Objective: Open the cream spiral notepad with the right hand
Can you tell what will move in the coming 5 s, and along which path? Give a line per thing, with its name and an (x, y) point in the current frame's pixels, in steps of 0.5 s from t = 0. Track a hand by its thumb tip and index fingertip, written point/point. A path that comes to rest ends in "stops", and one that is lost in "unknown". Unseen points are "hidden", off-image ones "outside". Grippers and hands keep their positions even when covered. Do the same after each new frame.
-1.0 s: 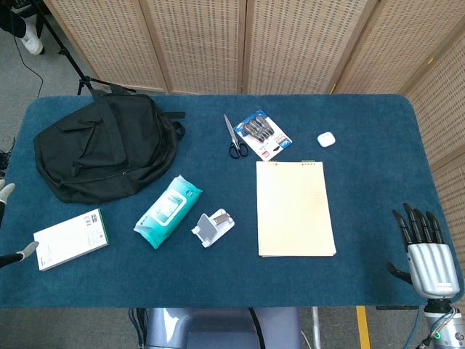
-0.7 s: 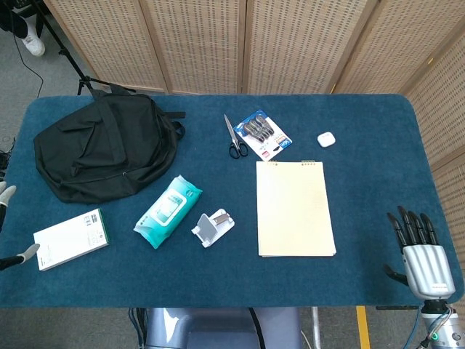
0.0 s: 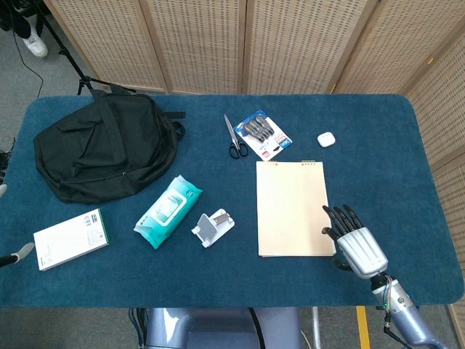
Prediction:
cream spiral notepad: (293, 209) (293, 209) (293, 209) (293, 209) (292, 208) (288, 203) (288, 202) (288, 202) (289, 203) (292, 213) (295, 230)
right robot hand: (333, 260)/(323, 232) (324, 260)/(310, 237) (328, 261)/(318, 241) (331, 259)/(320, 238) (330, 257)/(318, 236) (328, 253)/(316, 233) (320, 247)/(313, 232) (316, 245)/(312, 234) (316, 244)/(313, 236) (316, 256)/(313, 248) (314, 279)/(309, 271)

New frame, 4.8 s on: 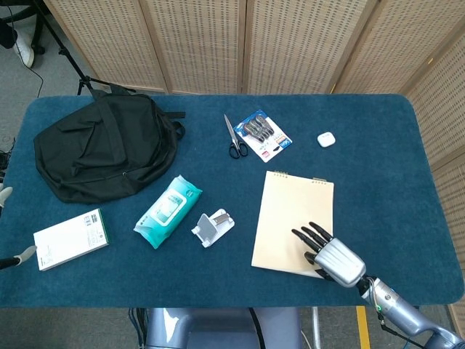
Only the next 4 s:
cream spiral notepad: (295, 224) (295, 240) (294, 255) (292, 263) (290, 255) (292, 250) (301, 229) (309, 213) (306, 217)
right robot hand: (316, 270)/(312, 263) (312, 292)/(304, 284) (304, 309)/(295, 301) (294, 309)/(286, 304) (291, 267)/(288, 262) (307, 211)/(307, 202) (339, 157)/(344, 147) (360, 132)/(370, 115) (355, 142)/(381, 95)
left robot hand: (36, 247)/(12, 188) (37, 247)/(13, 188) (37, 247)/(14, 188) (38, 247)/(14, 188) (36, 247)/(12, 188) (34, 246)/(9, 187) (36, 245)/(12, 186) (42, 242)/(21, 184) (44, 241)/(23, 183)

